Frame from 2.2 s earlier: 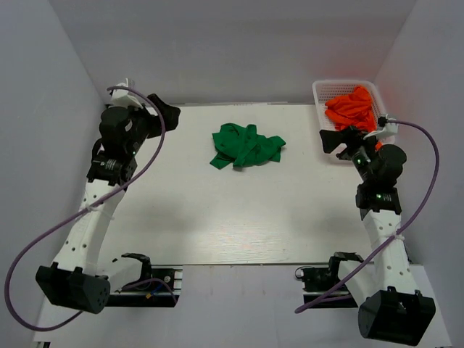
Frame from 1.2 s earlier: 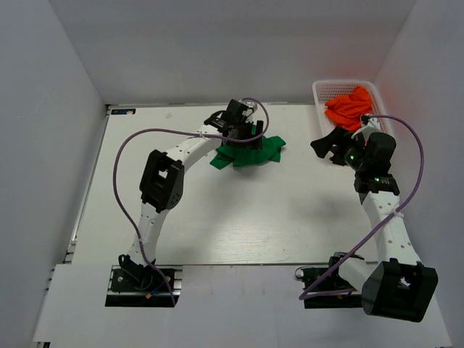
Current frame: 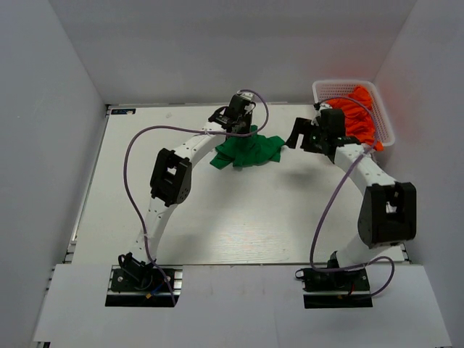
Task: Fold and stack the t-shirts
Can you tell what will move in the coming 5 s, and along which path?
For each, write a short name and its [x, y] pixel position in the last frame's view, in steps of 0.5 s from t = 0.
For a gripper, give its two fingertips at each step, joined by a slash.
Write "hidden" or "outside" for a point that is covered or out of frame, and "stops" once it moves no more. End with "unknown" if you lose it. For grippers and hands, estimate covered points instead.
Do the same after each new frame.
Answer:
green t-shirt: [246, 146] [246, 146] [246, 140] [240, 121] [248, 137] [256, 162] [247, 170] [239, 153] stops
robot's left gripper: [248, 134]/[248, 134] [240, 134]/[240, 134] [236, 122]/[236, 122] [173, 68]/[173, 68] [131, 66]/[131, 66] [141, 78]/[141, 78] [182, 110]/[182, 110] [170, 108]/[188, 99] [158, 164]/[177, 151] [165, 195]/[175, 187] [169, 190]/[169, 190]
robot's right gripper: [287, 143]/[306, 146] [276, 139]/[290, 143] [279, 133]/[279, 133] [326, 77]/[326, 77] [383, 72]/[383, 72] [351, 71]/[351, 71] [281, 97]/[281, 97] [260, 93]/[278, 90] [269, 139]/[289, 138] [284, 192]/[304, 196] [285, 201]/[305, 207]

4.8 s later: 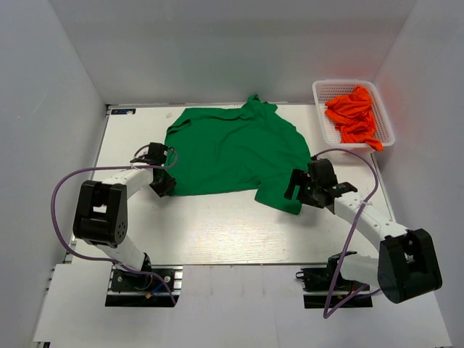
green t-shirt: [239, 153] [239, 147] [239, 138] [246, 143] [259, 159] [261, 188] [245, 190] [243, 171] [241, 162] stops
robot's left gripper: [167, 193]/[172, 189] [170, 190]/[170, 190] [166, 170]/[166, 170] [120, 82]/[120, 82] [79, 79]/[79, 79] [77, 109]/[77, 109] [131, 121]/[131, 121] [158, 121]/[158, 121] [177, 107]/[177, 107] [168, 117]/[182, 105] [179, 139]/[195, 129]
robot's right gripper: [286, 195]/[306, 201] [284, 206]/[297, 210] [293, 179]/[293, 179] [348, 84]/[348, 84] [442, 65]/[442, 65] outside [361, 100]/[361, 100] [317, 97]/[317, 97] [298, 81]/[298, 81] [270, 101]/[289, 98] [266, 126]/[286, 125]

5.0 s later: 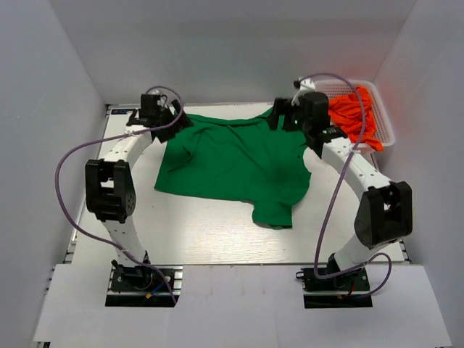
green t-shirt: [238, 162] [236, 164] [234, 175] [234, 175] [235, 173] [236, 168] [236, 168] [235, 169] [235, 169] [237, 174] [237, 174]
robot's left gripper: [177, 136]/[193, 125] [184, 178]/[201, 168] [173, 193]/[191, 182] [173, 170]/[192, 159] [197, 152]/[214, 144] [199, 142]/[215, 134] [223, 126]/[242, 121] [292, 157]/[306, 161] [289, 154]/[304, 156] [294, 158]/[308, 159] [279, 138]/[295, 140]
robot's right gripper: [267, 119]/[287, 117] [269, 187]/[287, 190] [284, 207]/[304, 212] [293, 185]/[314, 191] [303, 190]/[310, 192] [294, 164]/[309, 167] [297, 197]/[314, 204] [294, 211]/[307, 217] [299, 227]/[299, 227] [298, 232]/[310, 239] [291, 185]/[311, 194]

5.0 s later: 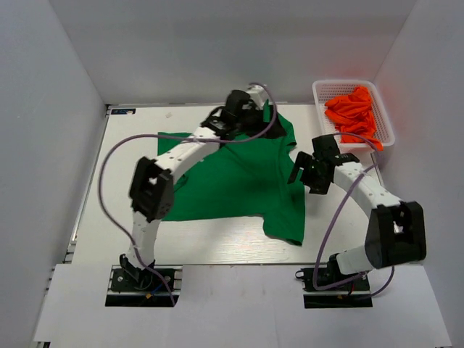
robot's left gripper: [267, 132]/[285, 133] [217, 168]/[236, 164] [217, 168]/[235, 164] [207, 154]/[227, 150] [158, 152]/[175, 143] [162, 144]/[172, 139] [170, 136]/[170, 136] [168, 123]/[168, 123] [159, 118]/[172, 112] [153, 135]/[169, 125] [165, 158]/[180, 151]
robot's right gripper: [289, 182]/[309, 191] [280, 172]/[298, 180] [296, 177]/[314, 188] [285, 150]/[305, 155] [273, 168]/[293, 170] [274, 166]/[294, 168] [274, 166]/[294, 168] [275, 165]/[294, 168] [275, 164]/[294, 166] [275, 165]/[295, 168] [278, 170]/[298, 173]

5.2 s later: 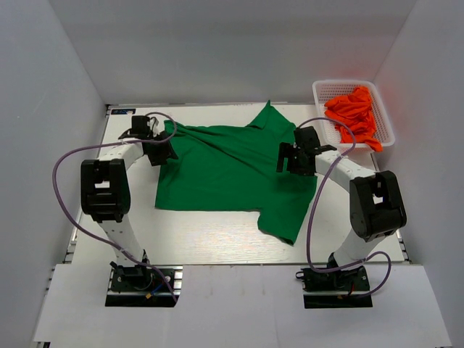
green t-shirt: [239, 170] [239, 170] [238, 170] [236, 170] [236, 170] [235, 170] [235, 171] [234, 173] [234, 174] [231, 168] [228, 160]
robot's left gripper: [168, 162]/[178, 157] [173, 161]/[173, 161] [165, 158]/[165, 158] [151, 159]/[165, 153] [158, 151]/[176, 141] [183, 171]/[200, 161] [177, 188]/[195, 177] [172, 175]/[191, 166] [166, 144]/[185, 136] [161, 145]/[179, 137] [159, 131]/[176, 123]
robot's right gripper: [278, 170]/[298, 173] [279, 170]/[299, 173] [279, 170]/[299, 173] [280, 171]/[300, 173] [277, 157]/[298, 158] [256, 134]/[274, 135] [258, 129]/[275, 132] [259, 126]/[277, 128] [274, 132]/[294, 134] [276, 139]/[294, 142] [278, 129]/[296, 132]

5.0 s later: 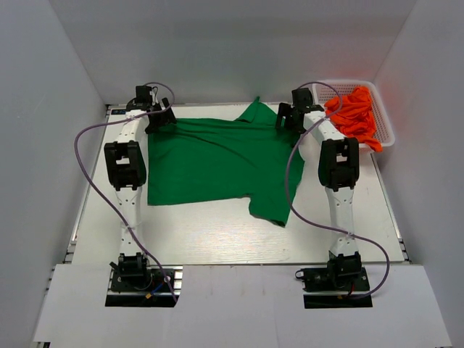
robot's left gripper: [159, 131]/[176, 123] [158, 128]/[175, 120] [138, 190]/[156, 175] [146, 205]/[156, 193] [155, 196]/[155, 196] [148, 214]/[148, 214] [150, 203]/[150, 203] [150, 178]/[150, 178] [153, 167]/[153, 167] [148, 162]/[156, 150] [145, 151]/[157, 133]
robot's right gripper: [278, 129]/[296, 132] [268, 130]/[287, 129] [281, 177]/[302, 181] [280, 211]/[301, 217] [282, 224]/[282, 224] [294, 235]/[294, 235] [289, 211]/[289, 211] [288, 161]/[288, 161] [286, 143]/[286, 143] [282, 132]/[287, 135] [291, 147]/[300, 148]

